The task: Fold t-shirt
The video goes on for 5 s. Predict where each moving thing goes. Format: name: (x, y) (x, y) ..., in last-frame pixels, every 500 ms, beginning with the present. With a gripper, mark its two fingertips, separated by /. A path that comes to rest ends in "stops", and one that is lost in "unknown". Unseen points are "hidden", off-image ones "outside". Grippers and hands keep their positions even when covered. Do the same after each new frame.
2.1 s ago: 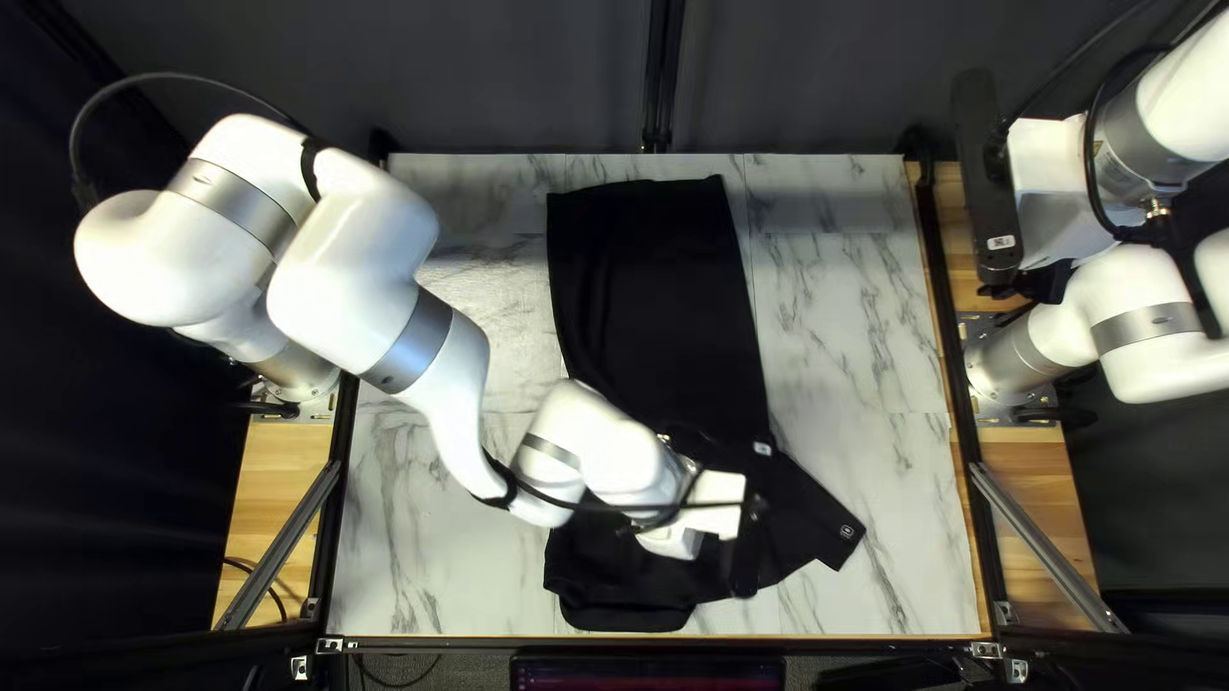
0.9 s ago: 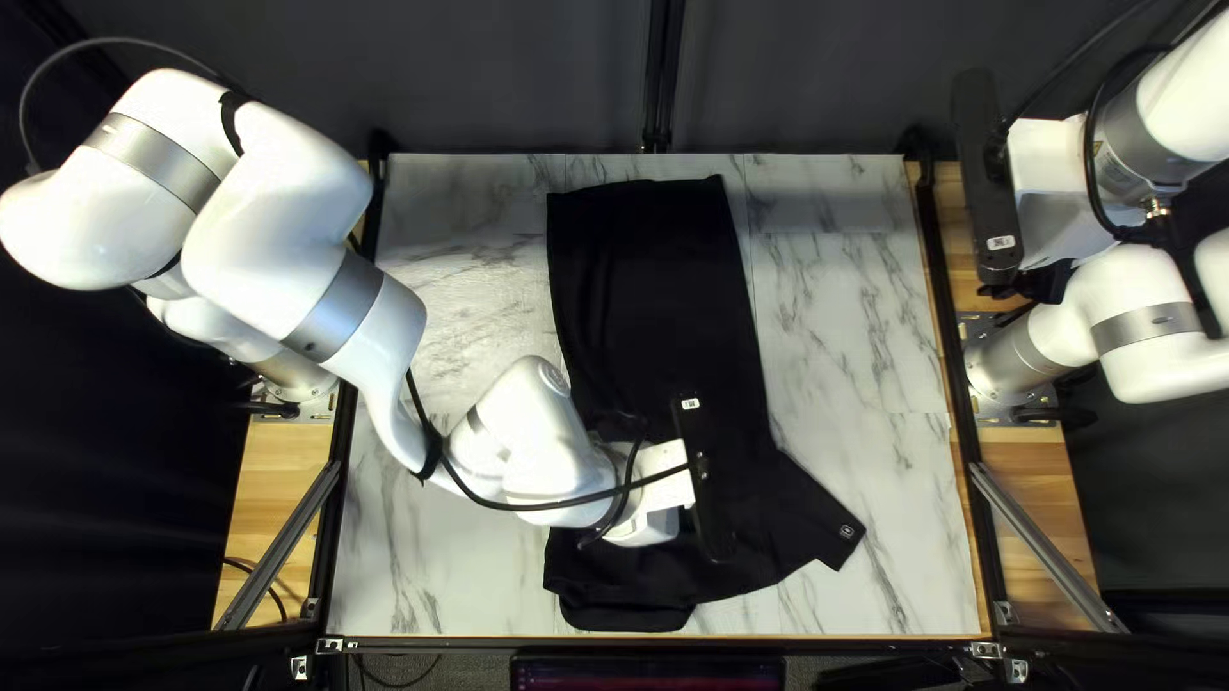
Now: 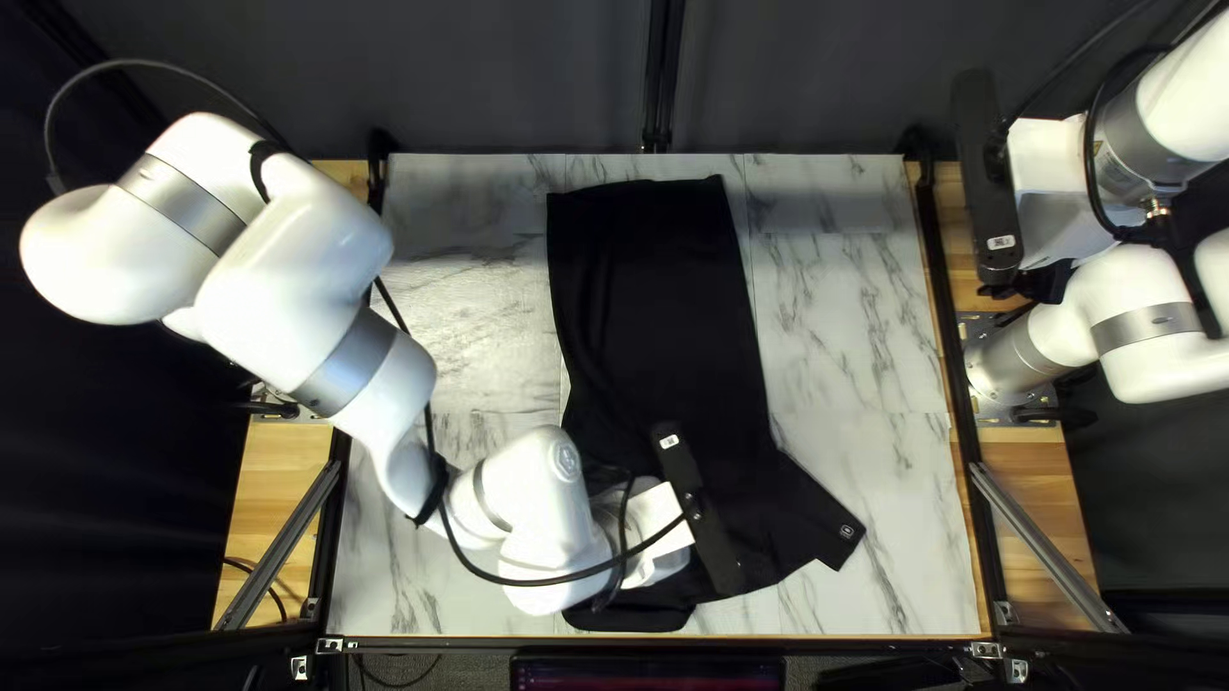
left gripper: (603, 497)/(628, 555) (631, 504)/(656, 562) (630, 489)/(646, 550) (594, 411)/(596, 474) (597, 349)/(582, 409) (602, 328)/(567, 382) (598, 321)/(560, 373) (586, 320)/(539, 363) (589, 327)/(538, 363) (601, 328)/(547, 355) (599, 320)/(545, 346)

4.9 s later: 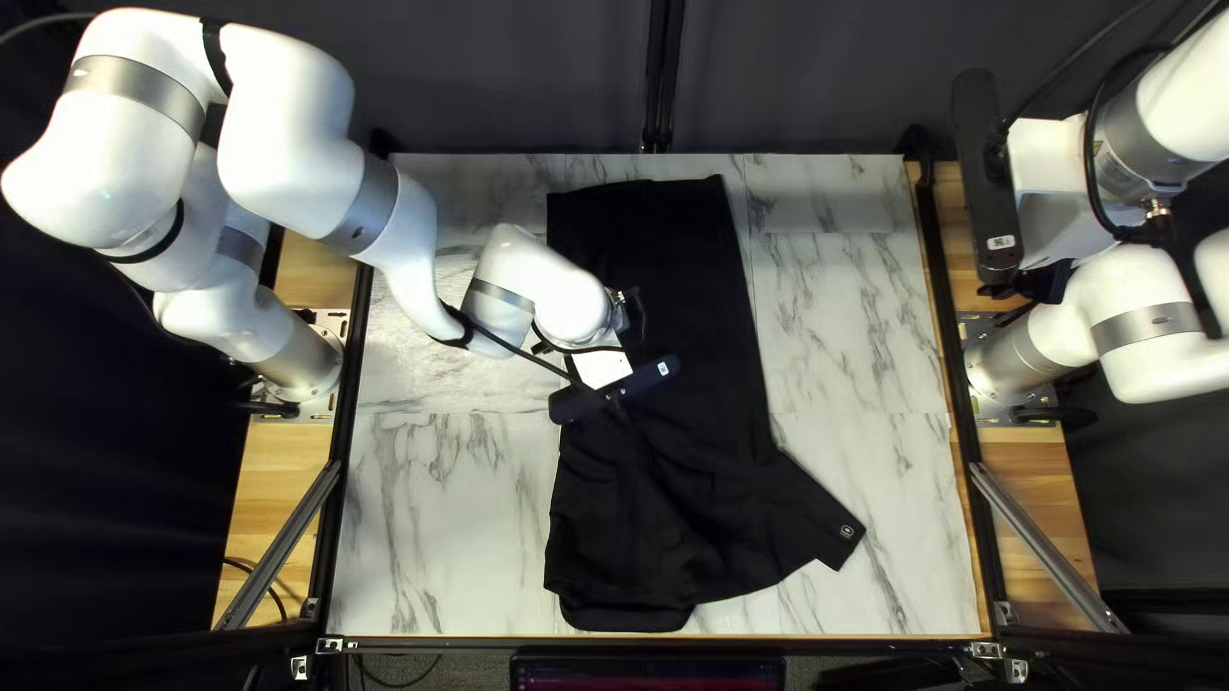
left gripper: (599, 321)/(545, 347) (597, 317)/(543, 344) (594, 318)/(540, 345) (589, 321)/(541, 345) (576, 333)/(564, 339) (583, 333)/(578, 337) (599, 331)/(593, 335) (623, 333)/(617, 337) (648, 327)/(614, 343) (646, 285)/(594, 307) (658, 251)/(603, 271)

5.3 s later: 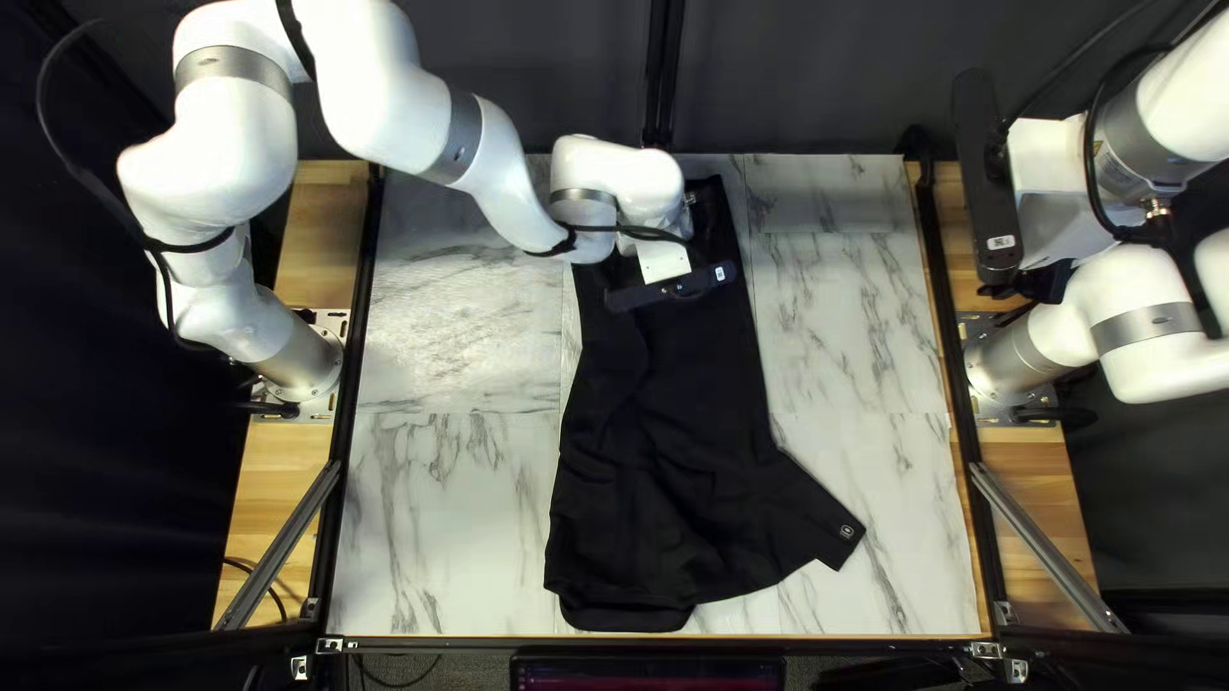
left gripper: (676, 238)/(622, 255) (666, 238)/(608, 242) (659, 257)/(602, 252) (656, 258)/(598, 252) (653, 252)/(593, 249) (639, 253)/(581, 255) (634, 271)/(577, 276) (634, 291)/(578, 297) (626, 282)/(570, 286) (619, 271)/(562, 274) (612, 268)/(555, 268)

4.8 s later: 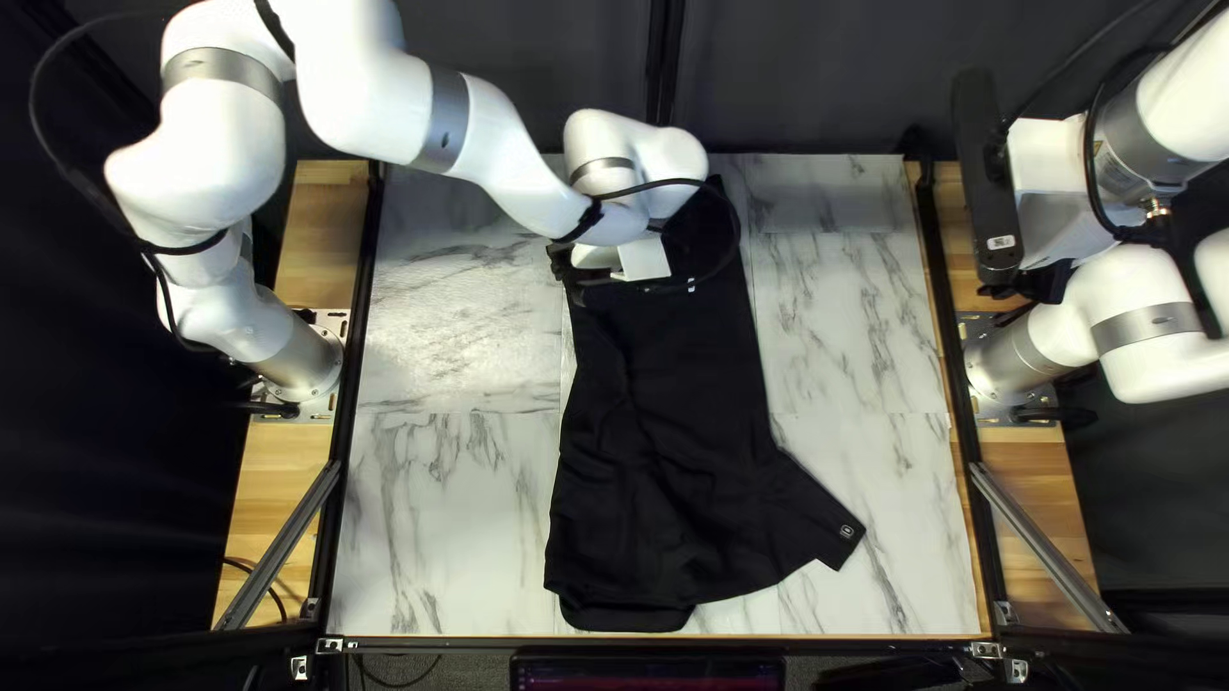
left gripper: (614, 265)/(557, 267) (608, 273)/(551, 269) (601, 282)/(545, 271) (601, 281)/(545, 270) (599, 278)/(545, 265) (578, 264)/(566, 261) (579, 254)/(573, 253) (591, 252)/(585, 252) (606, 244)/(601, 244) (622, 236)/(617, 236) (628, 233)/(622, 233)

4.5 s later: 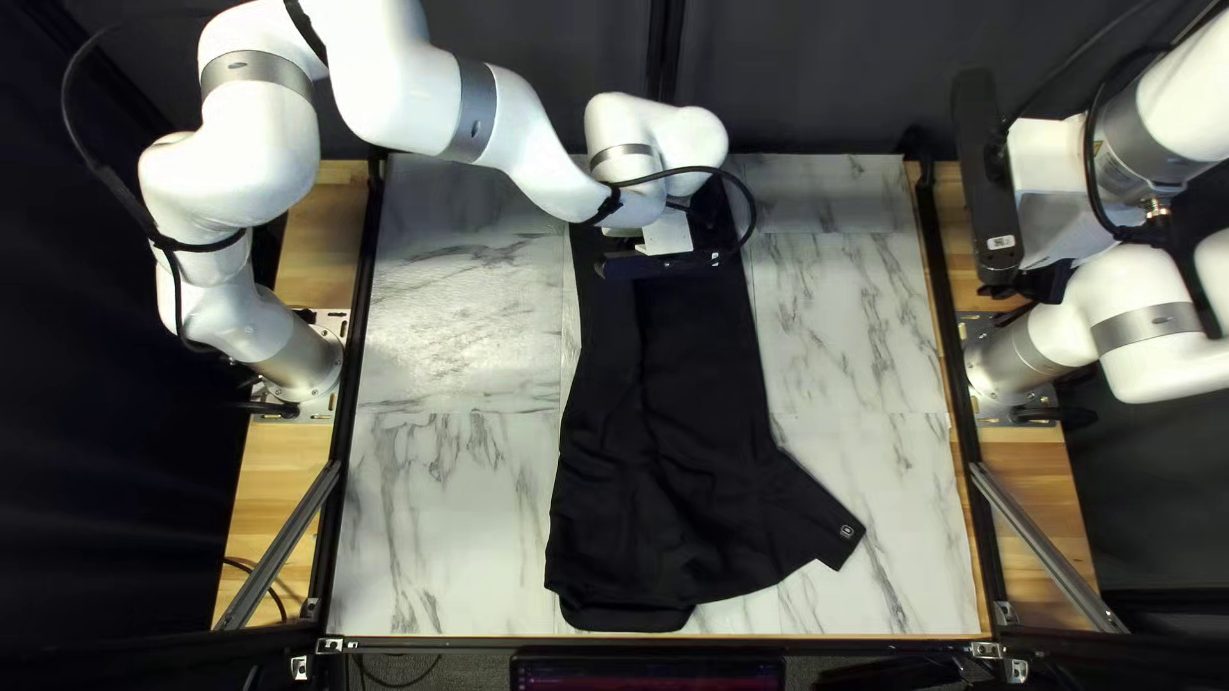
left gripper: (622, 236)/(616, 236) (628, 233)/(622, 233) (632, 231)/(626, 231) (641, 233)/(620, 235) (658, 225)/(611, 227) (665, 219)/(612, 216) (663, 228)/(609, 218) (660, 232)/(607, 223) (639, 222)/(586, 222) (614, 213)/(565, 235) (616, 231)/(578, 272)

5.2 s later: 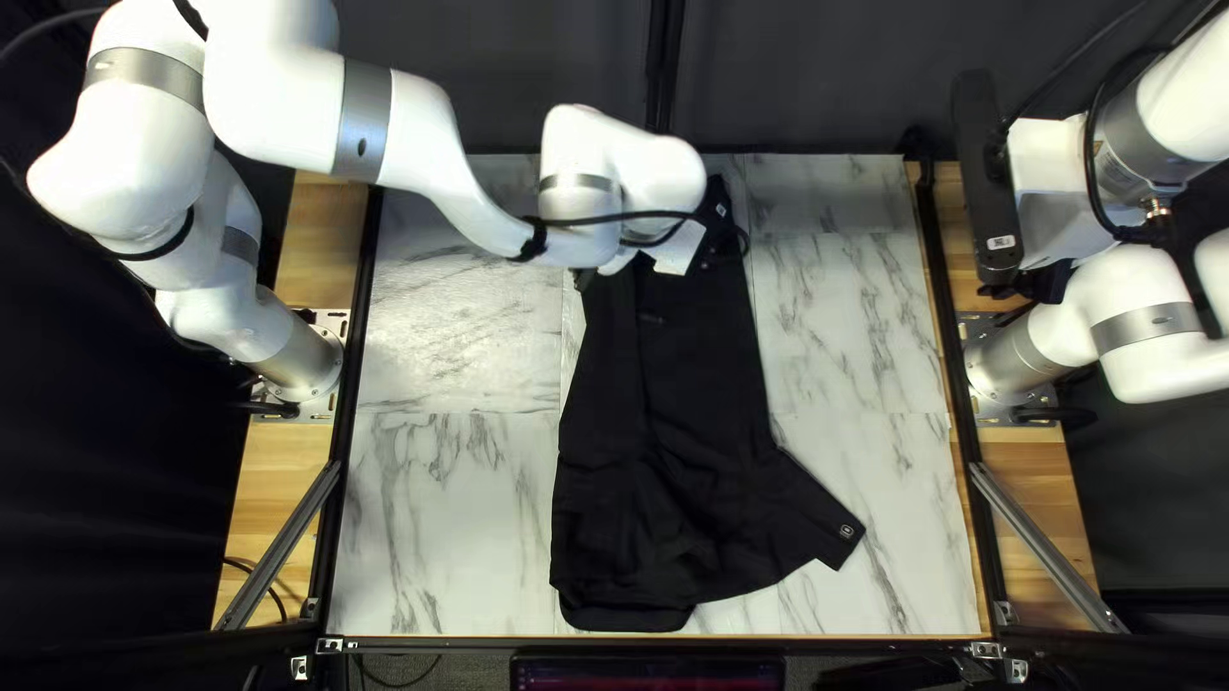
left gripper: (616, 236)/(582, 284) (622, 218)/(614, 273) (629, 211)/(636, 269) (643, 204)/(659, 259) (647, 197)/(670, 249) (645, 193)/(669, 242) (642, 190)/(667, 238) (639, 191)/(664, 239) (638, 193)/(661, 239) (642, 207)/(652, 224) (633, 205)/(637, 211)

